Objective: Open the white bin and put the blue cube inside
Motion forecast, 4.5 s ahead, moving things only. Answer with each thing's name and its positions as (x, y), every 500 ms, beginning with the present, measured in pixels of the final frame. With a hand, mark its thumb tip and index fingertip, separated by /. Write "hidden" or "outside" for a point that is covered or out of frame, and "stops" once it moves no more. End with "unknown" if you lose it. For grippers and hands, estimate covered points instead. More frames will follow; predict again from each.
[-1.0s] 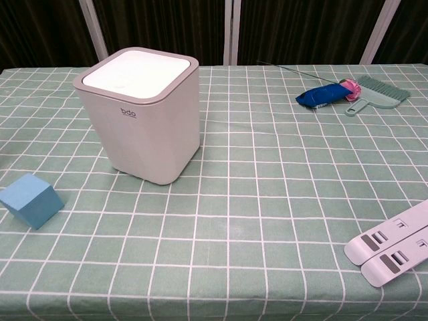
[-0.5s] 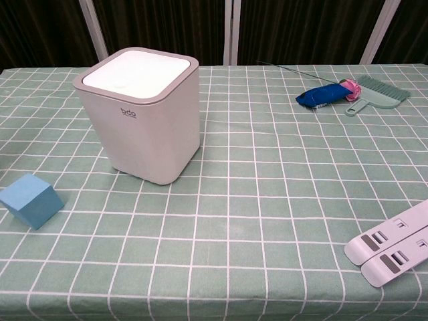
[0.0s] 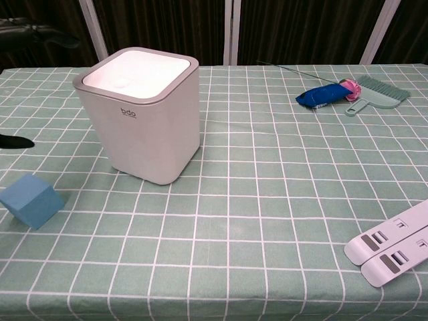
white bin lid: (136, 74) (141, 74) (154, 46) (159, 35) stops
blue cube: (31, 201) (31, 201) (31, 201) (31, 201) (31, 201) (32, 202) (26, 156) (28, 21) (118, 49) hidden
left robot hand: (33, 144)/(79, 43) (73, 169)/(124, 78) outside (0, 217)/(46, 138) (10, 226)/(52, 160) (25, 224)/(51, 181) (25, 176)/(40, 140) (25, 40)/(33, 3) (103, 56)/(107, 0) outside

